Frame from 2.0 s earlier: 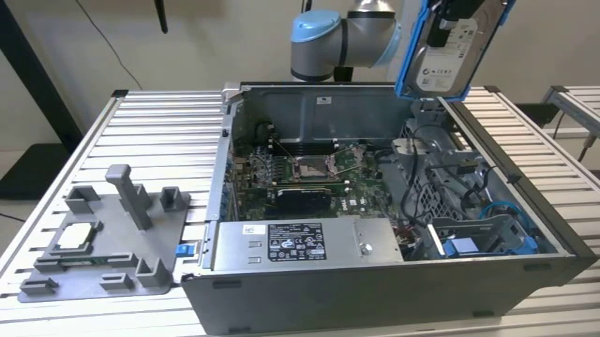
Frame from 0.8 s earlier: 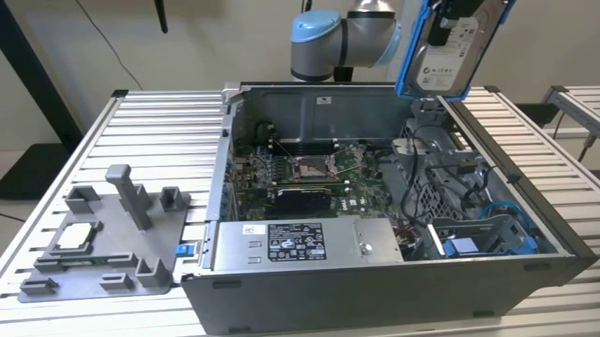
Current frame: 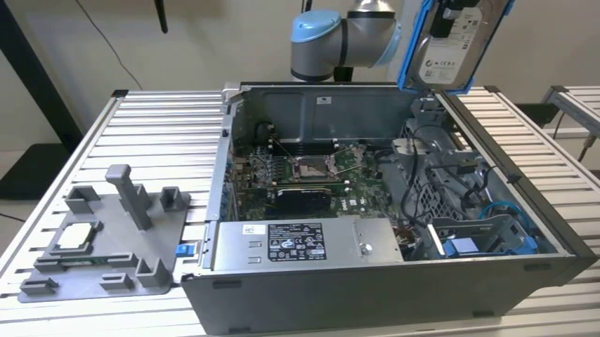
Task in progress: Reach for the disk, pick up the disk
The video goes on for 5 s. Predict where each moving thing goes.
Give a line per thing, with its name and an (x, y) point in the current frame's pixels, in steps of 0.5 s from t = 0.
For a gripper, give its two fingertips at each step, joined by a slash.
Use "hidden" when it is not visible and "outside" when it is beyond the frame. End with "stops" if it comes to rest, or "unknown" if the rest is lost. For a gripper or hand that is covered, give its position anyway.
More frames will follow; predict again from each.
hard disk in blue caddy: (455, 34) (455, 34) (455, 35) (457, 36) (458, 37) (460, 39) (463, 42) (465, 44) (468, 47) (472, 49) (476, 53)
gripper: (437, 30)/(437, 30) (437, 30)/(437, 30) (438, 31)/(438, 31) (439, 32)/(439, 32) (441, 33)/(441, 33) (442, 34)/(442, 34) (444, 36)/(444, 36) (447, 39)/(447, 39) (450, 41)/(450, 41) (452, 44)/(452, 44) (454, 46)/(454, 46)

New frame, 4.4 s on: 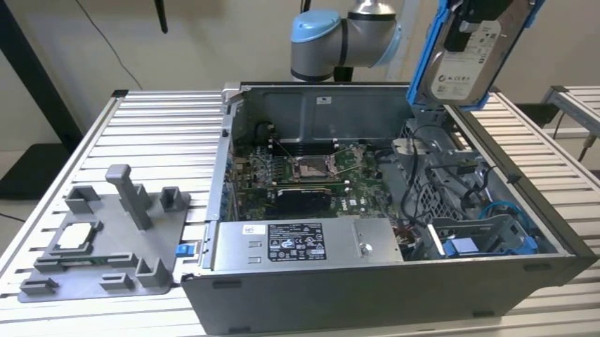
hard disk in blue caddy: (471, 49) (475, 52) (480, 56) (485, 60) (491, 66) (499, 73) (506, 79) (513, 86) (519, 94) (526, 104) (535, 113)
gripper: (451, 43)/(451, 43) (454, 45)/(454, 45) (457, 49)/(457, 49) (462, 54)/(462, 54) (468, 61)/(468, 61) (474, 67)/(474, 67) (481, 75)/(481, 75) (489, 83)/(489, 83) (495, 90)/(495, 90) (503, 99)/(503, 99) (511, 108)/(511, 108)

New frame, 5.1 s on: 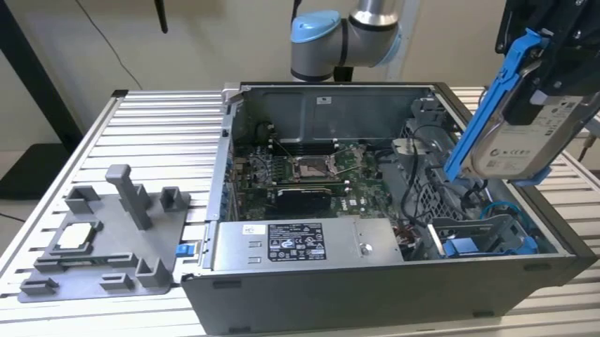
hard disk in blue caddy: (536, 115) (541, 125) (545, 134) (547, 142) (546, 149) (544, 153) (544, 153) (543, 154) (542, 158) (540, 161) (538, 165)
gripper: (513, 110)/(513, 110) (519, 121)/(519, 121) (522, 131)/(522, 131) (522, 139)/(522, 139) (521, 146)/(521, 146) (519, 150)/(519, 150) (519, 150)/(519, 150) (519, 150)/(519, 150) (516, 154)/(516, 154) (515, 160)/(515, 160) (515, 162)/(515, 162)

